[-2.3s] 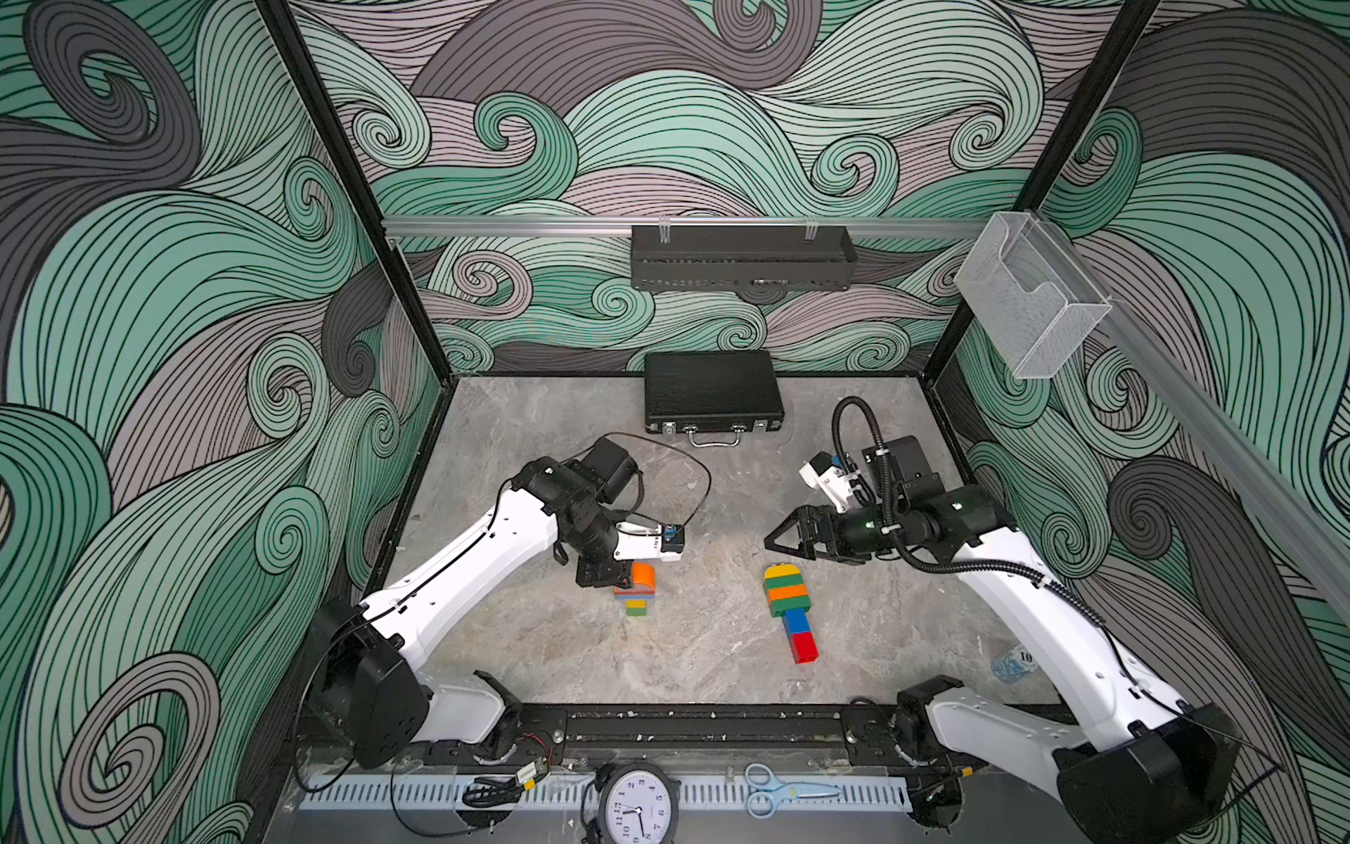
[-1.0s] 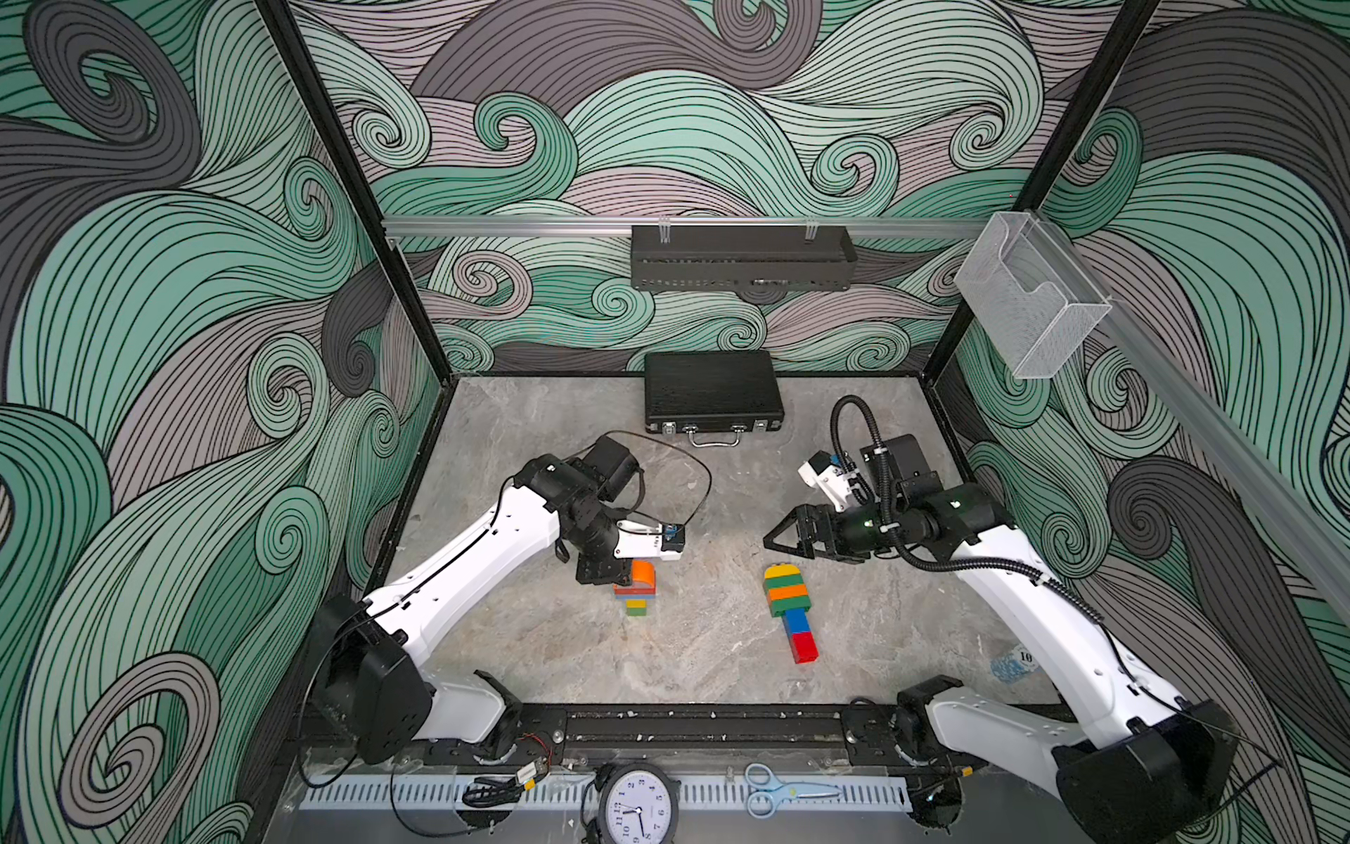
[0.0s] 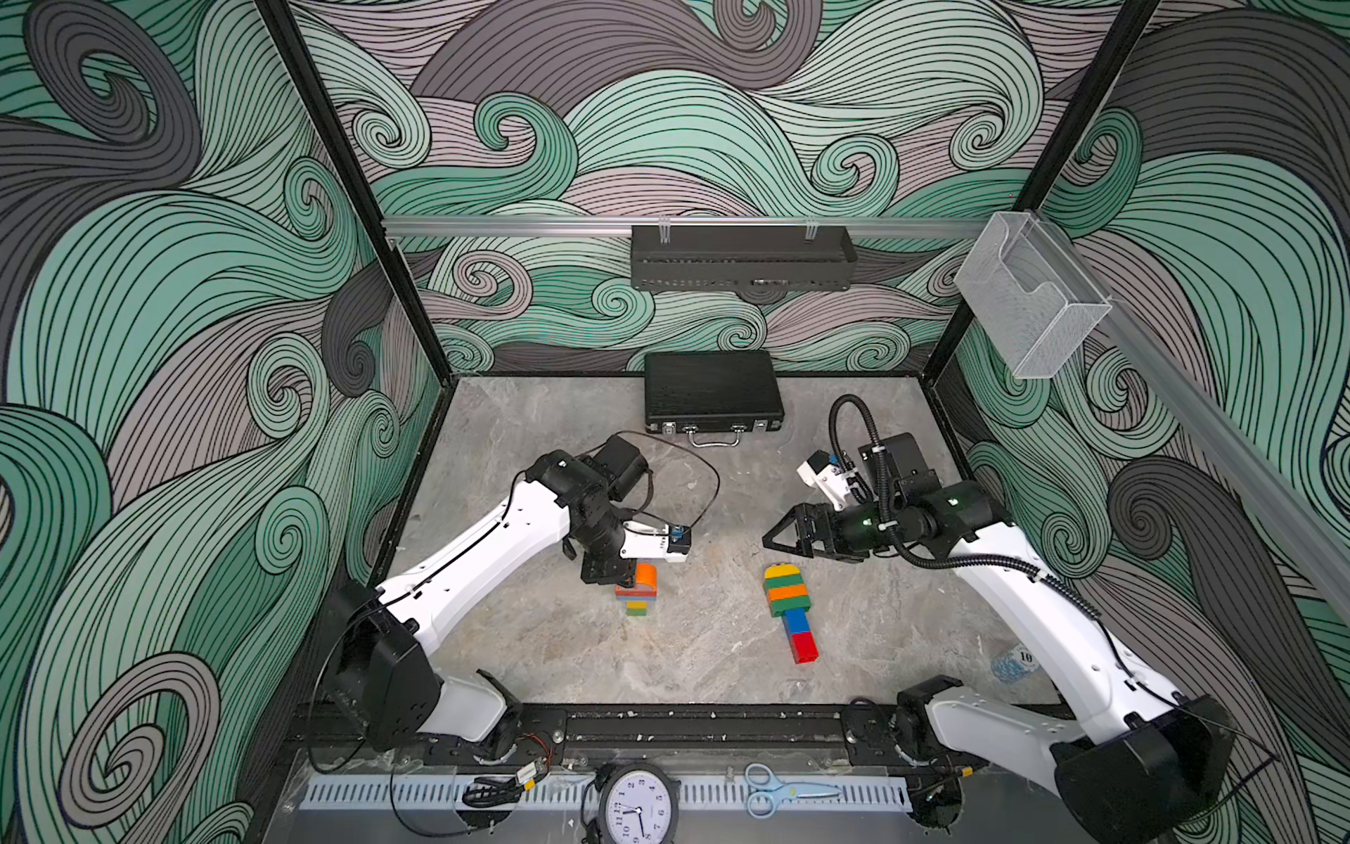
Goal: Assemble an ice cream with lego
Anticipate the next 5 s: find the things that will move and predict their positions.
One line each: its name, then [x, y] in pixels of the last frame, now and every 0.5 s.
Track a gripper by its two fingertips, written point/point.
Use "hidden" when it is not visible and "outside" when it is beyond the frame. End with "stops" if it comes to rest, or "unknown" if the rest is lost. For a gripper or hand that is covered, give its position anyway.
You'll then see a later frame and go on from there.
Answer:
robot's left gripper: [633, 569]/[631, 584] [632, 570]/[631, 586] [628, 575]/[627, 591] [631, 572]/[633, 587] [627, 572]/[630, 588] [626, 570]/[629, 586] [628, 570]/[630, 586] [627, 574]/[631, 595] [623, 578]/[628, 606] [621, 563]/[628, 609] [615, 530]/[632, 592]

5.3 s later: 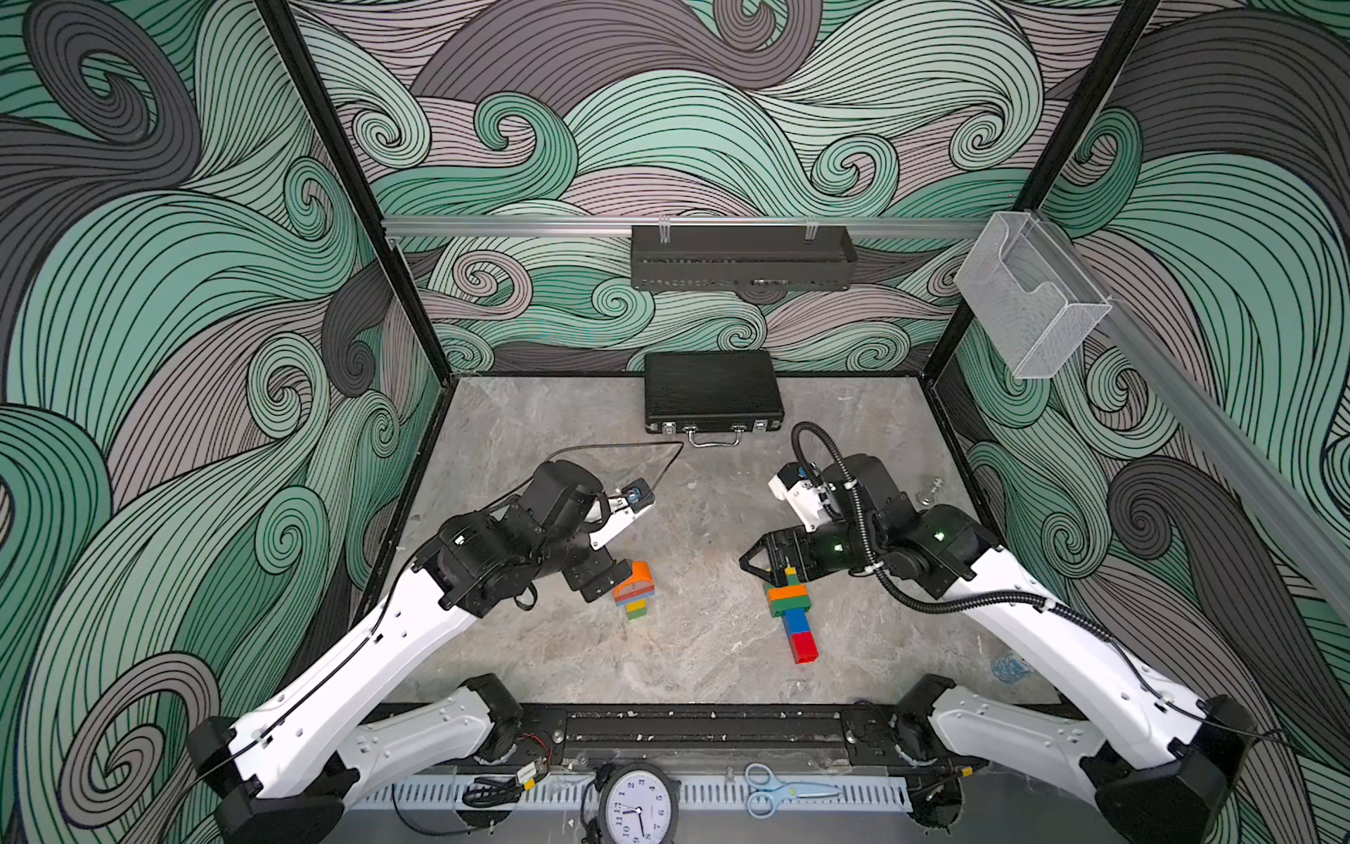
orange-topped lego ice cream: [633, 587] [633, 587] [632, 587] [631, 588] [631, 589] [631, 589] [631, 589] [631, 589] [634, 589] [637, 587] [659, 560]
robot's left gripper: [595, 505]/[628, 561] [555, 489]/[609, 519] [540, 509]/[595, 514] [531, 521]/[585, 521] [540, 534]/[591, 531] stops
robot's right gripper: [741, 563]/[783, 552] [687, 614]/[730, 572] [643, 631]/[688, 584] [615, 633]/[663, 590] [610, 617]/[659, 580] [609, 601]/[659, 567] [604, 599]/[654, 565] [607, 594]/[656, 564] [611, 592]/[652, 567] [614, 591]/[649, 568] [633, 558]/[670, 539]

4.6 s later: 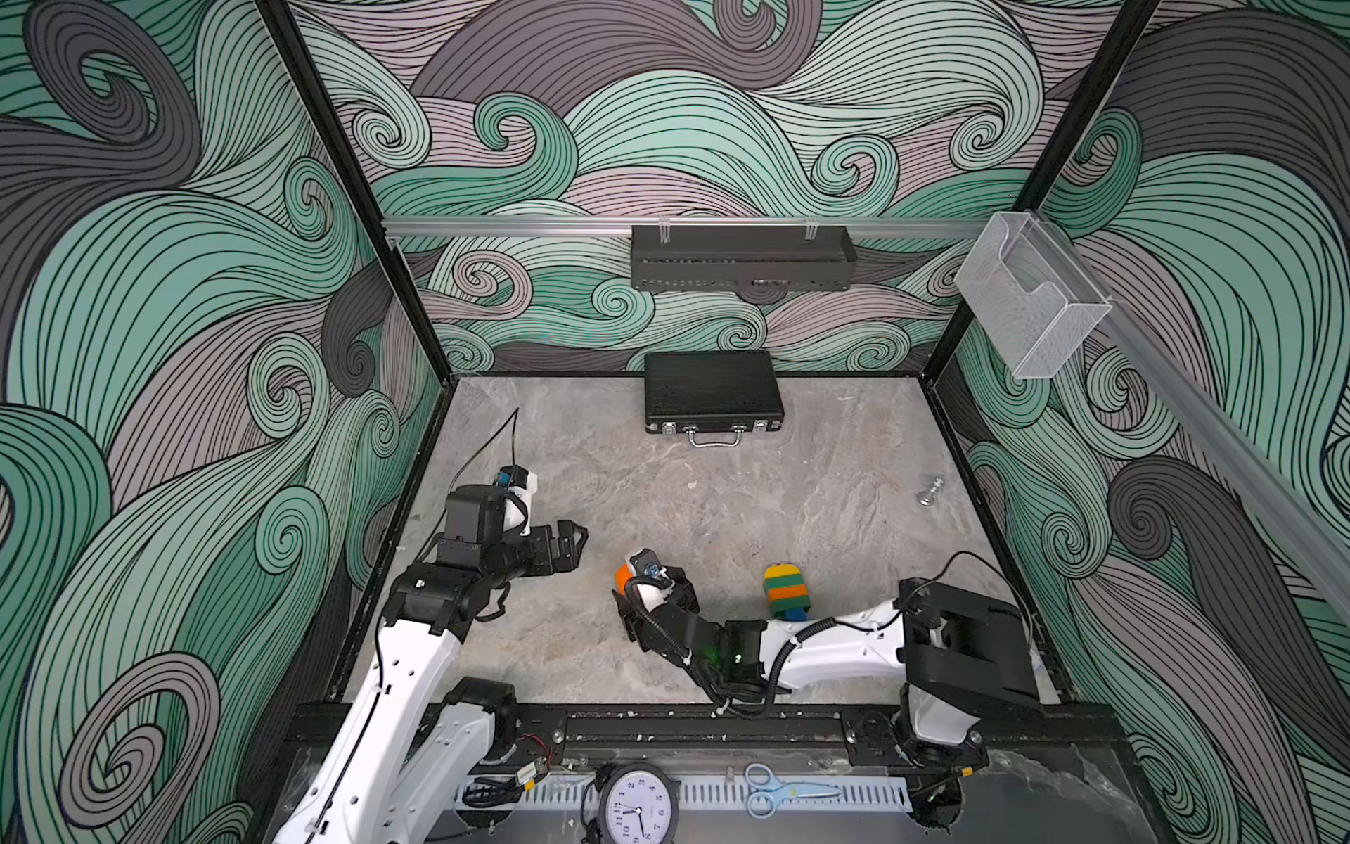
orange-topped lego ice cream: [637, 587] [667, 556] [696, 596] [708, 623] [709, 636] stops
robot's left gripper: [534, 538]/[585, 533] [532, 535]/[583, 530] [536, 535]/[586, 530] [537, 534]/[587, 530] [538, 534]/[587, 530] [538, 534]/[588, 530] [537, 534]/[587, 530] [538, 534]/[588, 530] [538, 527]/[587, 521] [517, 502]/[571, 499] [496, 498]/[550, 495]
robot's right gripper: [616, 590]/[650, 567] [647, 555]/[684, 537] [674, 582]/[709, 566] [680, 616]/[713, 600] [681, 630]/[714, 614] [682, 636]/[716, 619] [683, 632]/[724, 610] [683, 594]/[728, 570] [701, 544]/[747, 519] [770, 506]/[819, 489] [818, 500]/[868, 492]

